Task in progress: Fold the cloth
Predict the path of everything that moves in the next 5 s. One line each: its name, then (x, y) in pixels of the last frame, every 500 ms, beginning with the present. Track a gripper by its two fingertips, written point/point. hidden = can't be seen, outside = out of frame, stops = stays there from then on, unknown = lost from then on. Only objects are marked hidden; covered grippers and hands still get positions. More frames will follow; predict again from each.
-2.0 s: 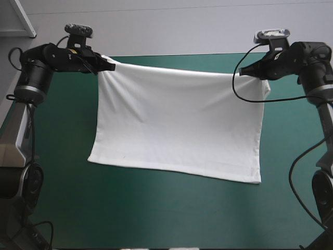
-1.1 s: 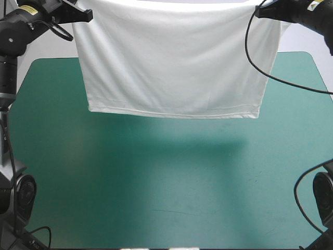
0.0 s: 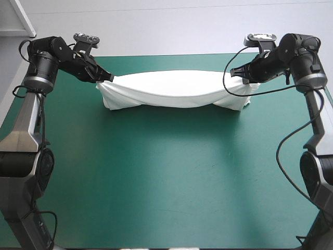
white cloth: (174, 92) (176, 117) (177, 142) (177, 153) stops
left gripper: (108, 80)/(107, 83) (106, 117)/(102, 122) (104, 154)/(97, 160) (103, 153)/(95, 161) (100, 148)/(95, 158) (98, 144)/(96, 154) (99, 148)/(91, 158) (96, 142)/(93, 146) (111, 140)/(110, 144) (123, 160)/(121, 164) (129, 143)/(121, 150)
right gripper: (243, 80)/(245, 83) (249, 114)/(252, 123) (254, 149)/(259, 163) (257, 163)/(263, 181) (259, 165)/(265, 183) (262, 166)/(268, 186) (263, 164)/(269, 184) (263, 163)/(270, 182) (262, 161)/(269, 180) (263, 162)/(269, 182) (268, 159)/(273, 178)

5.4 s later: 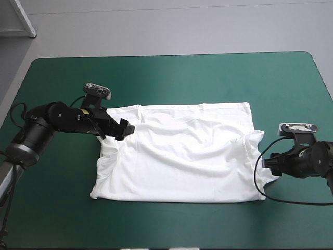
left gripper: (132, 128)/(121, 139) (115, 120)/(105, 133) (114, 122)/(103, 134) (114, 122)/(103, 135) (114, 123)/(103, 136) (112, 134)/(102, 147) (108, 160)/(99, 175) (106, 183)/(99, 198) (111, 188)/(107, 198) (113, 192)/(111, 195) (113, 192)/(111, 195)
right gripper: (272, 156)/(276, 174) (261, 153)/(263, 167) (267, 153)/(270, 166) (241, 158)/(243, 165) (226, 150)/(229, 160) (229, 143)/(234, 160) (242, 157)/(248, 177) (252, 169)/(260, 191) (250, 169)/(258, 189) (245, 167)/(253, 185) (250, 178)/(255, 188)

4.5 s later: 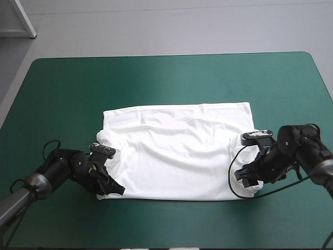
white cloth: (178, 152) (178, 152) (179, 153) (181, 146) (182, 129) (180, 127) stops
left gripper: (113, 192)/(111, 195) (113, 192)/(111, 195) (113, 188)/(111, 191) (114, 161)/(112, 164) (113, 117)/(110, 119) (117, 111)/(114, 114) (123, 106)/(116, 113) (125, 81)/(120, 93) (153, 97)/(150, 104) (174, 116)/(171, 118) (176, 124)/(173, 126)
right gripper: (245, 167)/(252, 185) (251, 179)/(255, 188) (252, 187)/(254, 191) (249, 164)/(251, 167) (247, 114)/(249, 117) (242, 104)/(244, 107) (229, 96)/(233, 108) (232, 76)/(236, 92) (251, 86)/(253, 101) (260, 102)/(261, 117) (253, 111)/(253, 125)

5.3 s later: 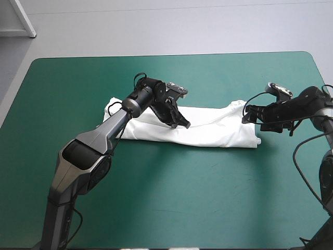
white cloth: (178, 126) (178, 126) (176, 125) (169, 117) (165, 114) (159, 114) (145, 118) (137, 121) stops
left gripper: (176, 126)/(173, 127) (176, 126)/(173, 127) (176, 126)/(173, 127) (176, 126)/(173, 127) (171, 121)/(168, 122) (145, 106)/(143, 108) (107, 115)/(105, 118) (84, 121)/(82, 125) (85, 122)/(83, 126) (87, 123)/(86, 126) (90, 123)/(89, 126)
right gripper: (248, 108)/(246, 123) (233, 114)/(232, 127) (232, 119)/(232, 125) (213, 97)/(213, 103) (205, 89)/(205, 94) (188, 89)/(188, 94) (145, 101)/(146, 106) (116, 107)/(121, 111) (133, 100)/(141, 106) (171, 94)/(173, 107) (169, 111)/(171, 122)

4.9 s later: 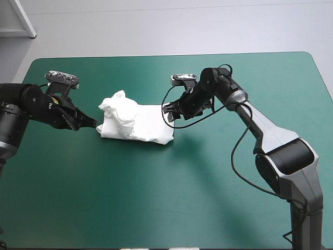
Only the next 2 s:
white cloth: (136, 121) (136, 121) (195, 105) (237, 97) (246, 97)
right gripper: (169, 108)/(171, 121) (168, 118)/(169, 124) (226, 102)/(228, 107) (269, 95)/(270, 100) (280, 72)/(283, 84)

